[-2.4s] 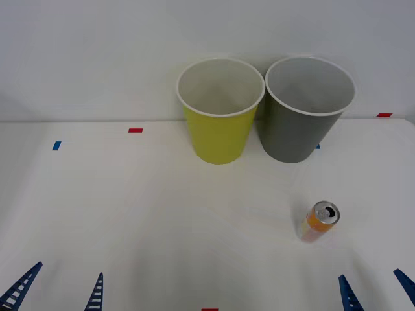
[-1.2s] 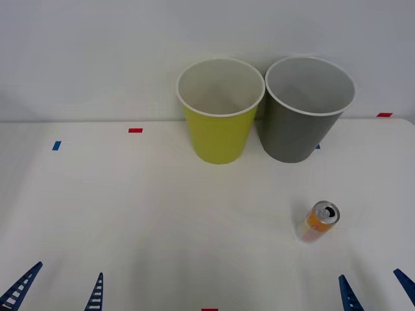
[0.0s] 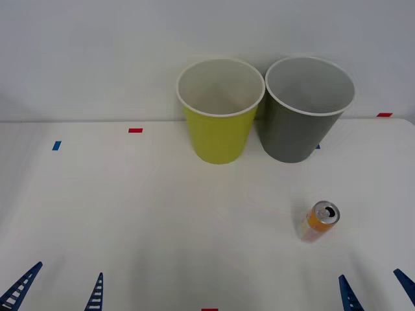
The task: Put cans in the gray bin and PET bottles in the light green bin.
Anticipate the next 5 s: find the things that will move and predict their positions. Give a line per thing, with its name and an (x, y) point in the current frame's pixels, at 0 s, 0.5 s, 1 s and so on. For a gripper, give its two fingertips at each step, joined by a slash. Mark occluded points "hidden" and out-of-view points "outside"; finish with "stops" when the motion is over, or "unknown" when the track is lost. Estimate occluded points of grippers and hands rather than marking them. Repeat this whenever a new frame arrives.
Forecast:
robot's right gripper: (345, 279)/(395, 272) (345, 279)/(395, 272) (341, 280)/(394, 270) (335, 291)/(391, 284) (327, 289)/(382, 276) (308, 270)/(358, 256) (307, 244)/(356, 237) (301, 228)/(349, 223) (299, 217)/(345, 213) (302, 210)/(344, 206) (321, 209)/(329, 208)

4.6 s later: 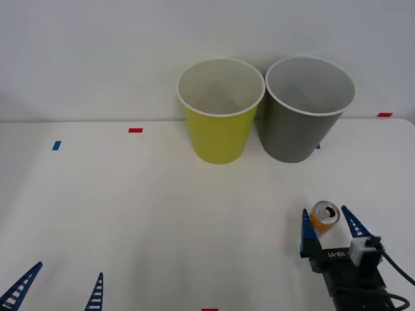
orange drink can: (320, 222) (328, 222) (333, 218) (346, 191) (351, 181) (355, 172) (351, 161) (348, 125) (349, 76) (354, 25) (350, 23)
robot's right gripper: (306, 210)/(341, 207) (322, 209)/(329, 209) (328, 203)/(333, 203) (342, 174)/(346, 174) (347, 147)/(351, 147) (356, 152)/(358, 152) (351, 146)/(353, 146) (343, 106)/(345, 106) (348, 53)/(351, 53) outside outside

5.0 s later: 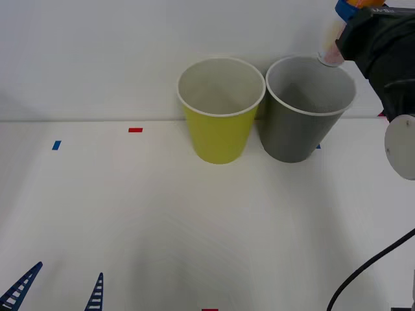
orange drink can: (350, 23) (342, 31) (329, 54) (305, 97) (298, 113) hidden hidden hidden hidden hidden hidden
robot's right gripper: outside (340, 11)/(342, 11) (337, 15)/(339, 15) (315, 15)/(345, 16) (301, 13)/(352, 14) (304, 12)/(356, 13) (317, 5)/(370, 7) (343, 35)/(406, 34) (351, 99)/(412, 99) (356, 134)/outside (371, 188)/outside

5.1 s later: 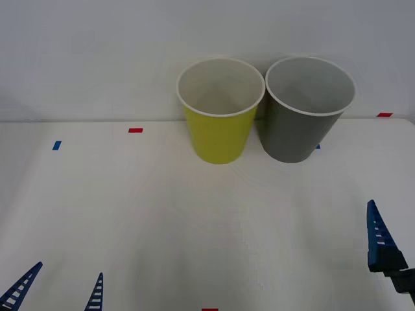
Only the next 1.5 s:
robot's right gripper: (375, 205)/outside (375, 263)/outside (359, 275)/(414, 276) (356, 275)/(412, 274)

